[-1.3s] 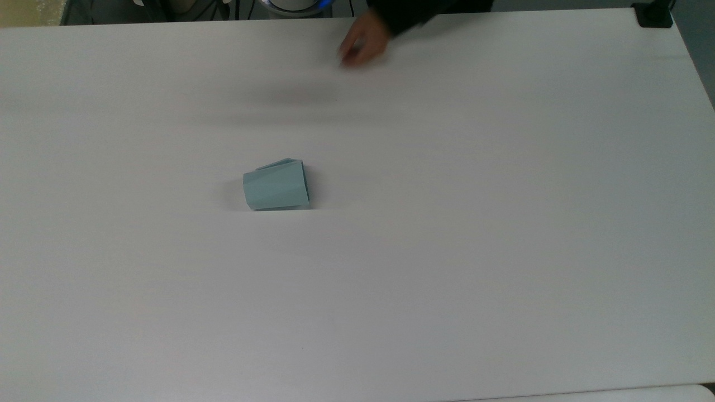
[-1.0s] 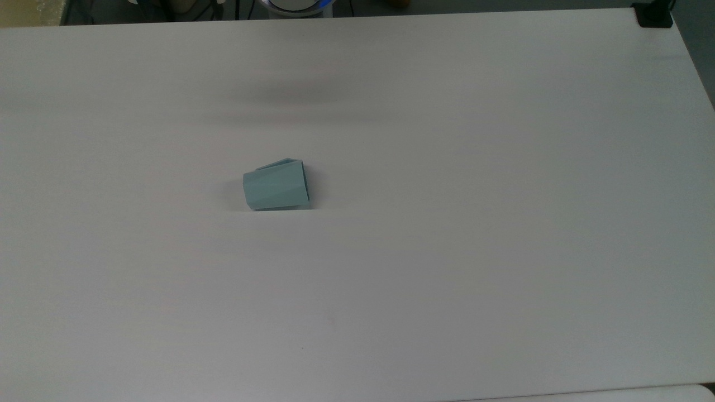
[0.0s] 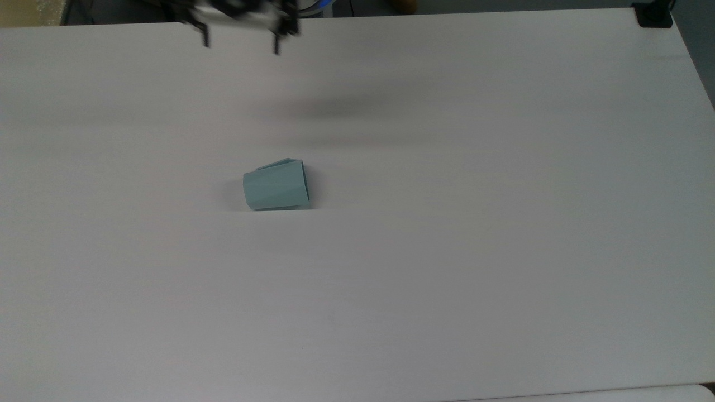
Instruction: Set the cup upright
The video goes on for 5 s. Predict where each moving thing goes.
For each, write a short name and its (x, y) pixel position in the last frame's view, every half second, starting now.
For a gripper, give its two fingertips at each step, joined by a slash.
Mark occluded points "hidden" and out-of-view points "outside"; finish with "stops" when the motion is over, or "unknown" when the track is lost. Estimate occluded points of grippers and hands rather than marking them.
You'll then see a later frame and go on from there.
teal faceted cup: (277, 185) (277, 185) (277, 185) (277, 185) (277, 185) (277, 185) (276, 189) (294, 181) (322, 151) (327, 140) (317, 158)
black robot gripper: (207, 46)/(277, 54) (282, 112)/(335, 127) (283, 135)/(326, 153) (278, 154)/(314, 172) (271, 164)/(305, 180) (276, 174)/(292, 182) (274, 178)/(285, 185) (286, 166)/(296, 172) (304, 137)/(315, 141) (304, 132)/(313, 134) (292, 150)/(301, 152)

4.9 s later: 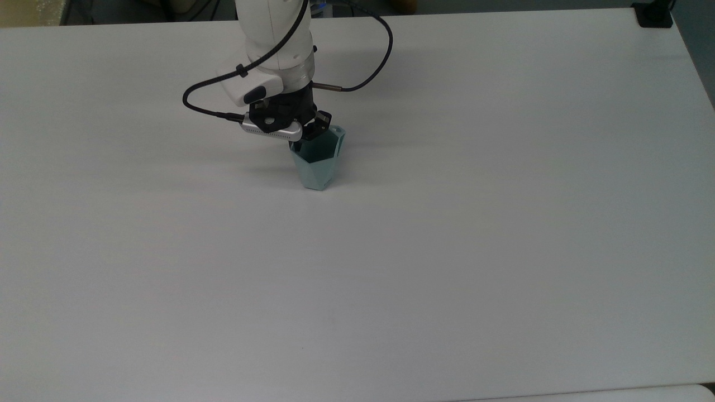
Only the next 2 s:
black robot gripper: (294, 151)/(301, 152) (284, 149)/(301, 153) (265, 140)/(314, 149) (232, 109)/(290, 118) (159, 41)/(223, 42)

